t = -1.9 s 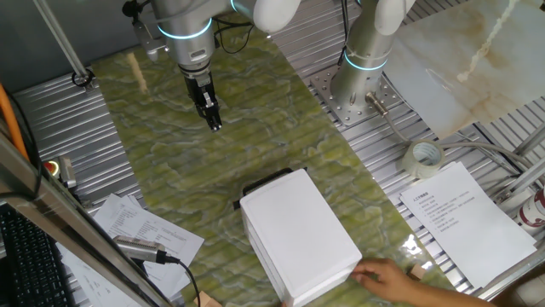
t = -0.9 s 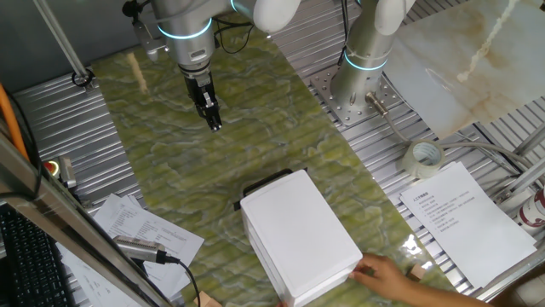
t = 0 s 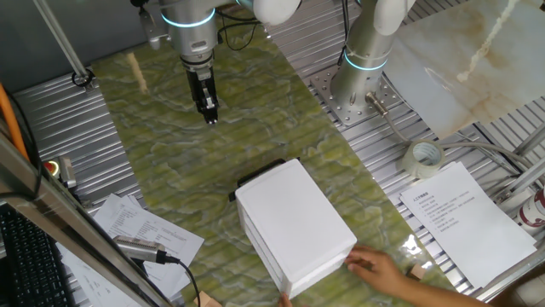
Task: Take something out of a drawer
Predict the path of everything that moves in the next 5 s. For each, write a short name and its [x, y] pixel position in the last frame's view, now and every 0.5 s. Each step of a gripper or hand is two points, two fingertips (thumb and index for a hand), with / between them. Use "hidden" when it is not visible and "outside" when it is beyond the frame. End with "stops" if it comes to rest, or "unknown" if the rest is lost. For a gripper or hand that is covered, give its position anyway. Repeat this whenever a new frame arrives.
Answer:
white drawer cabinet: [294, 228] [291, 224] [288, 221] [290, 222] [300, 236] [303, 242] [298, 234] [293, 225] [289, 220] [292, 225] [294, 229]
white drawer with black handle: [290, 219] [288, 216] [286, 212] [287, 213] [297, 228] [301, 234] [296, 226] [291, 217] [286, 212] [289, 217] [292, 221]
hand on the right: [348, 266]/[347, 258] [348, 271]/[344, 254] [348, 275]/[342, 251] [350, 279]/[343, 252] [353, 277]/[357, 263] [355, 281]/[362, 269] [352, 275]/[354, 261] [350, 268]/[346, 253] [347, 273]/[344, 247] [351, 273]/[347, 254] [352, 272]/[350, 258]
hand on the left: [301, 305]/[284, 293] [304, 305]/[280, 291] [306, 303]/[276, 288] [307, 303]/[272, 287] [298, 305]/[282, 298] [300, 305]/[284, 303] [304, 305]/[283, 296] [309, 305]/[281, 289] [312, 303]/[279, 285] [305, 305]/[281, 290] [302, 305]/[282, 294]
gripper: [211, 125]/[202, 105] [207, 121]/[204, 115] [207, 119]/[207, 119] [211, 125]/[211, 125] [217, 136]/[217, 136] [219, 143]/[219, 143] [222, 150]/[222, 150] [227, 162]/[227, 162] [229, 166]/[229, 166] stops

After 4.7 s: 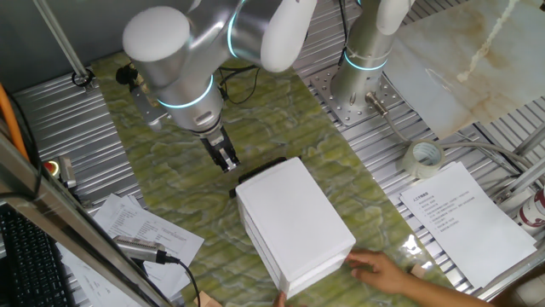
white drawer cabinet: [293, 226] [295, 231] [298, 235] [296, 232] [291, 223] [288, 221] [292, 227] [297, 234] [300, 238] [298, 234] [297, 233]
white drawer with black handle: [290, 218] [293, 223] [295, 228] [293, 224] [288, 216] [286, 213] [290, 218] [294, 225] [298, 230] [295, 226] [293, 222]
hand on the right: [352, 272]/[347, 256] [352, 272]/[351, 259] [352, 272]/[355, 262] [348, 267]/[352, 258] [345, 267]/[345, 251] [347, 274]/[343, 249] [349, 275]/[347, 254] [350, 276]/[354, 258] [350, 275]/[359, 260] [348, 271]/[356, 258] [347, 270]/[355, 257]
gripper: [229, 166]/[229, 166] [229, 165]/[229, 165] [241, 165]/[240, 164] [245, 166]/[241, 161] [246, 165]/[242, 159] [257, 157]/[249, 147] [256, 156]/[250, 148] [260, 164]/[252, 153] [265, 173]/[257, 161] [267, 179]/[260, 167] [262, 176]/[255, 165]

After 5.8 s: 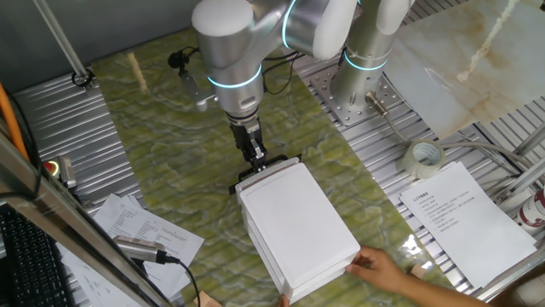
white drawer with black handle: [290, 217] [287, 211] [284, 204] [282, 197] [280, 190] [279, 188] [279, 188] [280, 189] [279, 187] [275, 182] [272, 177]
wooden cube: hidden [254, 192] [251, 187] [249, 180] [248, 174] [247, 172] [247, 171] [247, 172] [246, 170] [242, 165] [239, 161]
wooden cube: hidden [272, 182] [268, 177] [267, 171] [265, 165] [265, 163] [265, 162] [265, 163] [264, 161] [260, 156] [257, 153]
wooden cube: hidden hidden hidden hidden [255, 190] [255, 187] [255, 186] [255, 187] [253, 185] [250, 180] [247, 176]
wooden cube: hidden hidden hidden hidden [273, 180] [272, 178] [272, 177] [273, 178] [271, 176] [268, 171] [265, 167]
hand on the right: [347, 269]/[354, 256] [347, 269]/[354, 257] [349, 270]/[356, 258] [350, 271]/[357, 259] [350, 272]/[358, 259] [350, 272]/[358, 259] [350, 273]/[358, 260] [351, 275]/[359, 261] [350, 272]/[357, 259] [346, 264]/[352, 254] [343, 258]/[348, 250]
gripper: [257, 168]/[250, 157] [254, 163]/[246, 152] [250, 156]/[242, 145] [248, 150]/[244, 144] [249, 139]/[245, 134] [248, 137]/[244, 132] [248, 137]/[243, 132] [247, 131]/[238, 121] [255, 133]/[243, 123] [259, 142]/[252, 138] [265, 154]/[250, 149]

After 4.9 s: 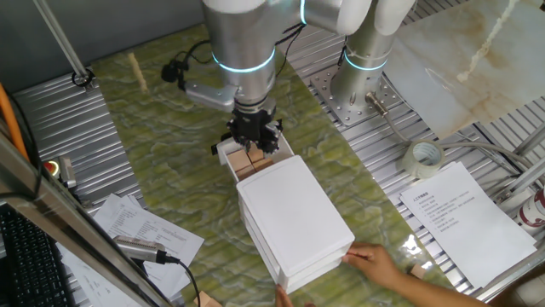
white drawer cabinet: [293, 223] [294, 226] [295, 229] [297, 231] [299, 233] [298, 232] [293, 225] [291, 221] [291, 222] stops
hand on the right: [343, 258]/[348, 250] [344, 262]/[349, 254] [346, 269]/[349, 260] [347, 270]/[352, 260] [349, 271]/[354, 260] [348, 268]/[354, 257] [344, 259]/[349, 250] [341, 255]/[346, 247] [341, 258]/[346, 250] [342, 261]/[346, 253] [343, 263]/[347, 254]
hand on the left: [309, 304]/[278, 286] [307, 305]/[279, 288] [304, 305]/[280, 292] [304, 305]/[282, 294] [303, 305]/[283, 296] [304, 305]/[283, 294] [307, 302]/[280, 287] [307, 300]/[277, 283] [303, 300]/[277, 284] stops
gripper: [264, 153]/[251, 148] [265, 147]/[249, 144] [260, 149]/[245, 147] [267, 152]/[251, 152] [272, 159]/[256, 159] [272, 160]/[256, 160] [268, 154]/[252, 154] [261, 147]/[249, 148] [257, 141]/[244, 142] [262, 139]/[239, 142] [258, 141]/[246, 142]

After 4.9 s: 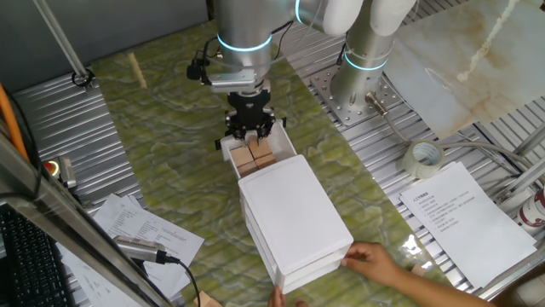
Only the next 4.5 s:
white drawer cabinet: [293, 224] [296, 229] [302, 240] [301, 240] [301, 240] [303, 242] [305, 245] [308, 249] stops
white drawer with black handle: [274, 174] [278, 177] [284, 179] [283, 183] [283, 183] [283, 185] [285, 187] [287, 191] stops
small wooden block: [251, 137] [255, 135] [261, 138] [266, 141] [258, 132] [252, 126] [250, 125] [241, 115] [229, 103] [223, 100]
wooden cube: [242, 158] [246, 159] [250, 162] [250, 164] [250, 164] [250, 165] [252, 168] [254, 172] stops
wooden cube: [260, 149] [264, 151] [269, 154] [278, 154] [278, 154] [278, 156] [280, 158] [282, 162] stops
wooden cube: [250, 172] [253, 174] [257, 178] [257, 180] [257, 180] [258, 181] [259, 184] [261, 188] stops
wooden cube: [267, 164] [271, 166] [276, 171] [280, 173] [280, 173] [281, 175] [282, 177] [284, 182] stops
hand on the right: [342, 261]/[347, 253] [344, 269]/[351, 259] [349, 282]/[359, 270] [349, 282]/[358, 270] [354, 281]/[359, 262] [357, 283]/[361, 261] [355, 286]/[363, 268] [357, 292]/[366, 273] stops
hand on the left: [300, 302]/[277, 287] [299, 305]/[278, 292] [298, 305]/[282, 303] [298, 305]/[281, 303] [297, 305]/[280, 299] [298, 305]/[281, 297] [300, 305]/[284, 300] outside outside outside
gripper: [259, 141]/[243, 142] [258, 140]/[250, 141] [264, 144]/[257, 144] [273, 150]/[266, 150] [265, 131]/[258, 131] [252, 126]/[246, 125] [254, 127]/[248, 125] [250, 124]/[245, 120] [226, 106]/[222, 102] [220, 102]/[216, 98]

